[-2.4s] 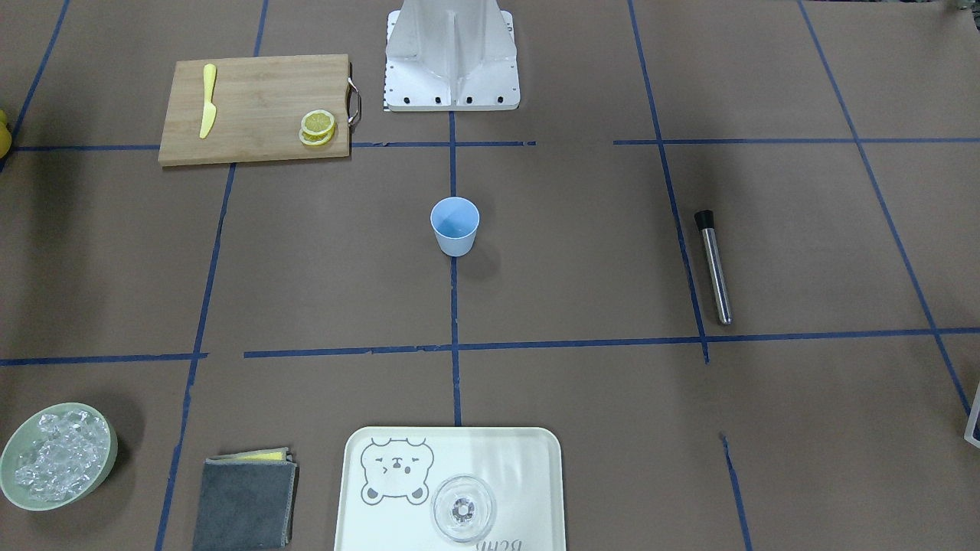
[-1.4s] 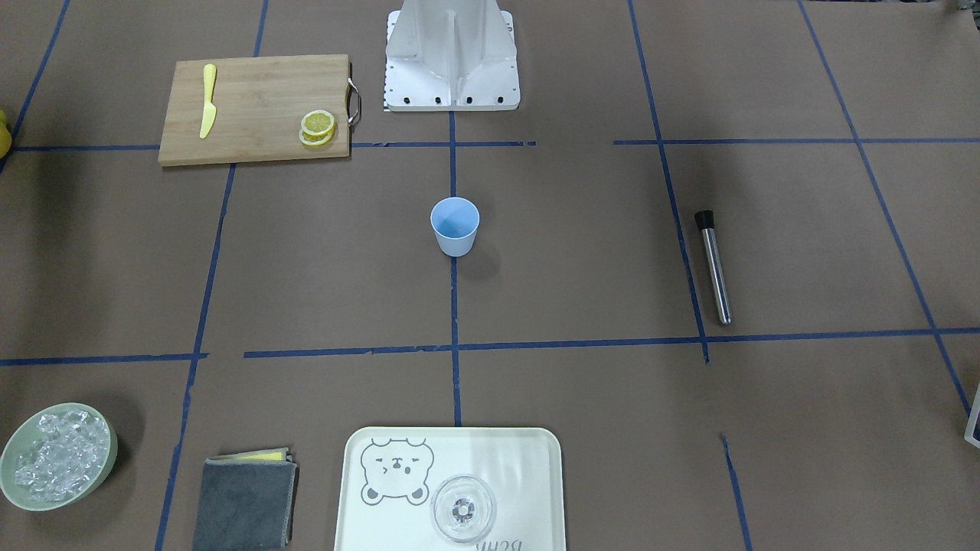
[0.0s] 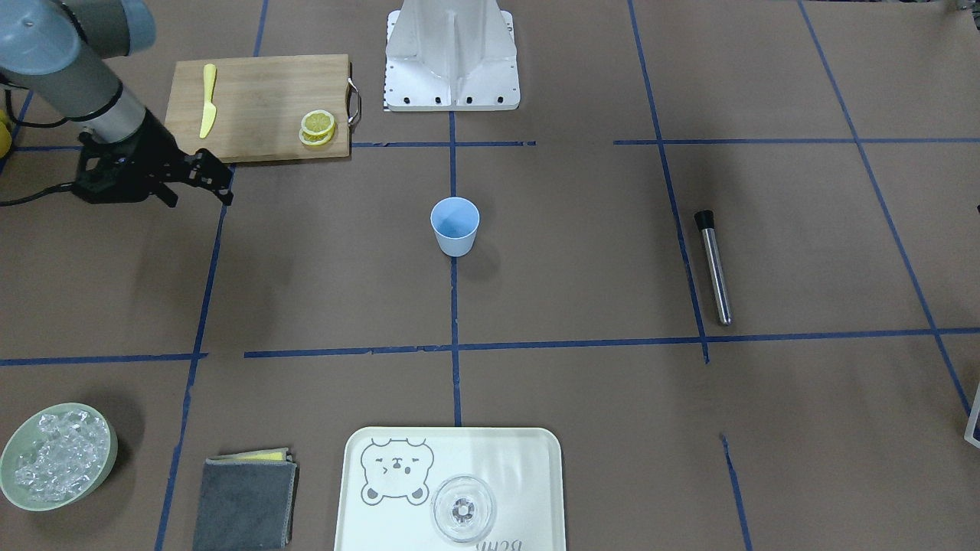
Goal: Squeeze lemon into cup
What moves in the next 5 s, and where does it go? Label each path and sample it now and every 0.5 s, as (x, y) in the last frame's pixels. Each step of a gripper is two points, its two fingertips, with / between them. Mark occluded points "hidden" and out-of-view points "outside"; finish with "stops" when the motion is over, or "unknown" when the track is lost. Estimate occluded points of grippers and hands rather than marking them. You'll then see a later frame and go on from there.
lemon slice: (318, 121) (318, 121) (318, 121) (318, 121) (318, 121) (318, 121) (316, 121) (314, 121) (318, 125) (322, 129) (333, 135)
robot's right gripper: (294, 177)/(247, 176) (333, 129)/(288, 124) (335, 120)/(289, 112) (335, 125)/(291, 117) (336, 127)/(292, 118) (331, 128)/(299, 122) (330, 125)/(302, 120) (328, 124)/(303, 119) (328, 125)/(300, 120) (331, 133)/(303, 128) (351, 138)/(322, 134)

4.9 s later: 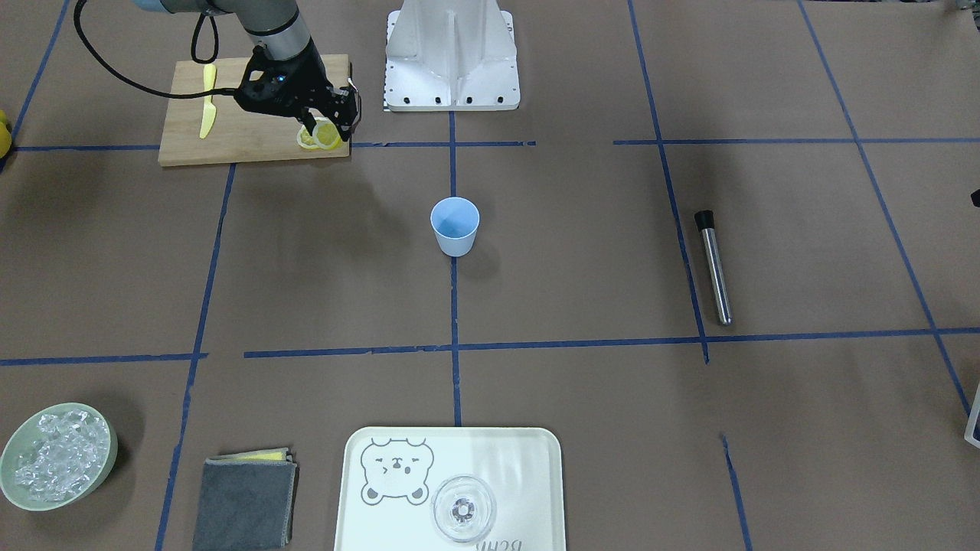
lemon slice: (326, 133) (356, 143) (390, 165) (424, 190) (447, 208) (450, 216) (453, 224) stops
robot's left gripper: outside/(975, 204) outside/(974, 203) outside/(971, 199) outside/(970, 198) outside/(970, 197) outside/(970, 196) outside/(971, 196) outside/(964, 204) (924, 259)/(868, 251) (814, 289)/(759, 280) (748, 296)/(702, 294)
robot's right gripper: (344, 137)/(316, 133) (375, 145)/(345, 141) (404, 167)/(373, 162) (438, 195)/(405, 189) (471, 217)/(436, 209) (473, 218)/(437, 209) (475, 214)/(433, 204) (452, 205)/(400, 195) (358, 207)/(303, 202) (274, 227)/(214, 225) (243, 229)/(184, 230)

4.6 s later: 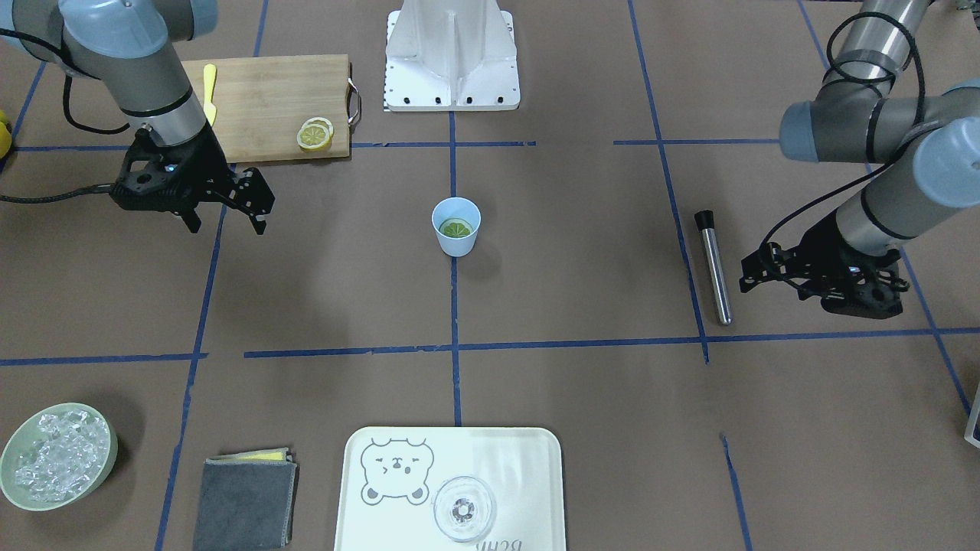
steel muddler with black tip: (714, 266) (714, 266) (714, 266) (714, 266) (714, 266) (714, 266) (714, 249) (680, 227) (614, 212) (543, 208) (520, 206)
robot's left gripper: (798, 294)/(744, 286) (747, 296)/(702, 294) (745, 296)/(703, 294) (739, 295)/(699, 293) (737, 296)/(702, 294) (724, 296)/(709, 295) (723, 279)/(706, 277) (704, 256)/(685, 254) (616, 235)/(596, 228) (555, 224)/(535, 215) (529, 222)/(510, 211)

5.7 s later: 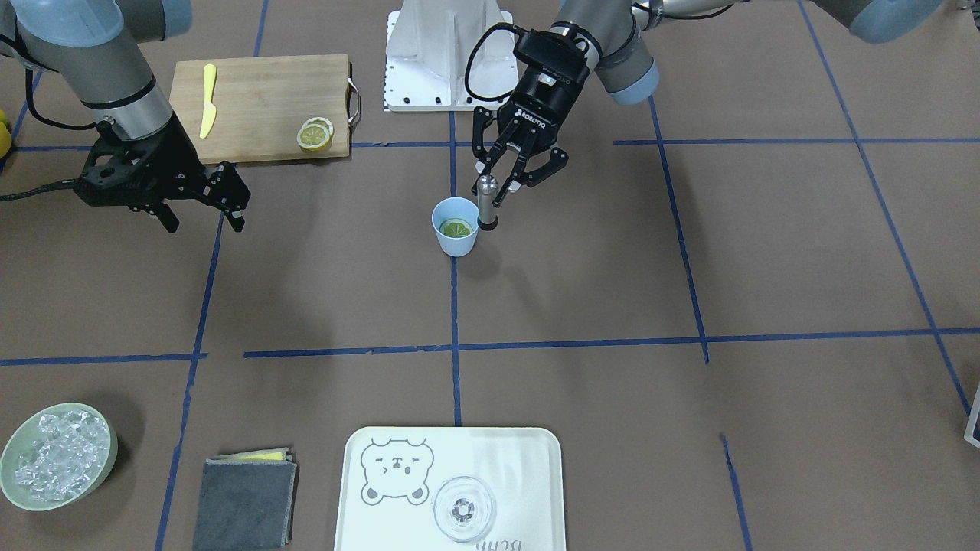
steel muddler with black tip: (487, 204) (469, 198) (460, 200) (458, 206) (456, 210) (455, 215) (455, 198) (514, 222) (572, 246) (664, 259) (707, 246)
robot's left gripper: (488, 205)/(470, 195) (470, 196)/(452, 185) (465, 201)/(447, 191) (461, 208)/(444, 199) (458, 217)/(441, 208) (458, 220)/(441, 211) (448, 190)/(430, 180) (470, 180)/(450, 169) (570, 247)/(550, 237) (694, 283)/(674, 274) (770, 282)/(752, 276)

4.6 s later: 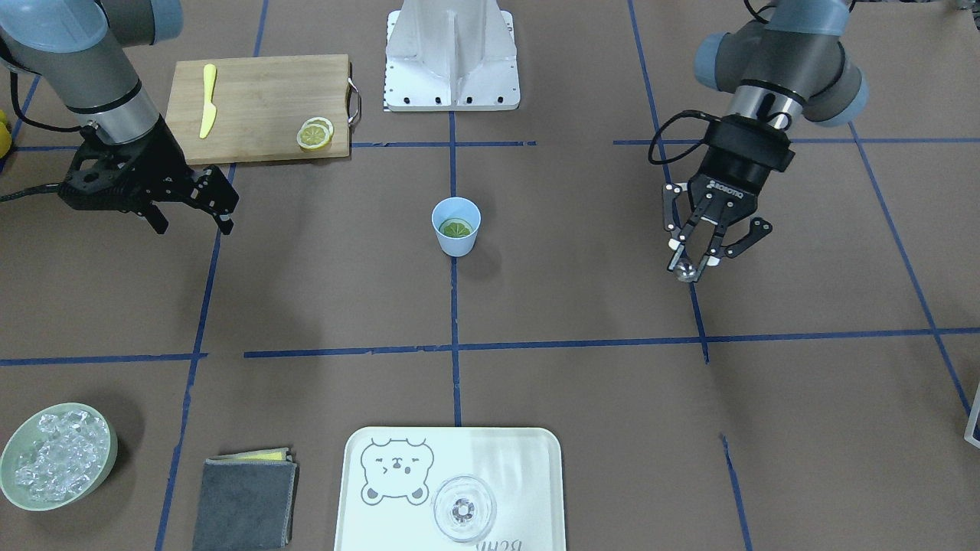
steel muddler with black tip: (683, 262) (713, 243) (743, 223) (744, 233) (740, 242) stops
robot's left gripper: (717, 286)/(697, 278) (770, 274)/(752, 269) (762, 248)/(747, 246) (759, 262)/(745, 263) (751, 272)/(736, 272) (749, 274)/(734, 273) (745, 273)/(730, 272) (761, 270)/(719, 268) (819, 270)/(764, 264) (968, 255)/(906, 245) outside
robot's right gripper: (227, 230)/(168, 229) (227, 232)/(167, 231) (221, 236)/(161, 234) (215, 238)/(155, 237) (215, 239)/(155, 237) (215, 239)/(155, 237) (215, 239)/(155, 237) (215, 239)/(155, 237) (162, 250)/(98, 250) outside outside

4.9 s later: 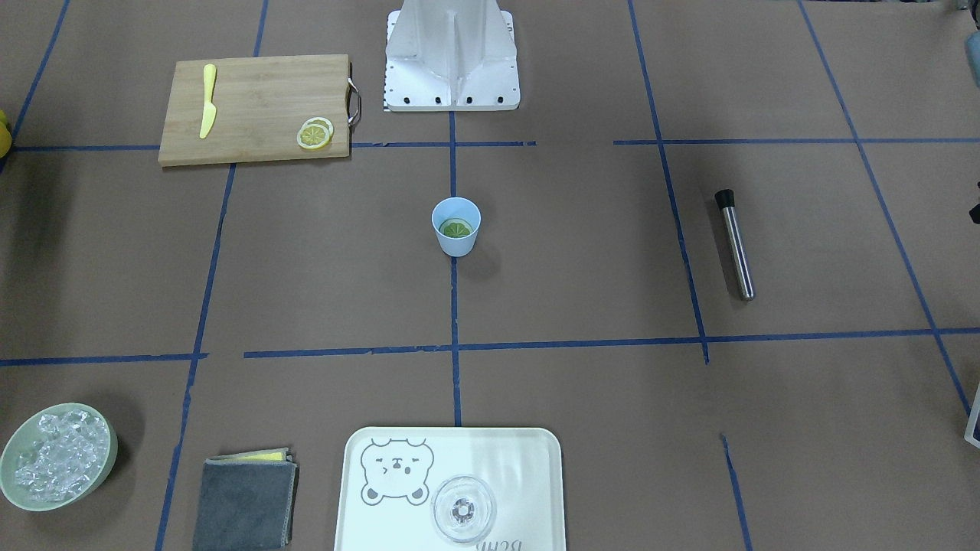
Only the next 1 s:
robot's left gripper: outside/(973, 221) outside outside

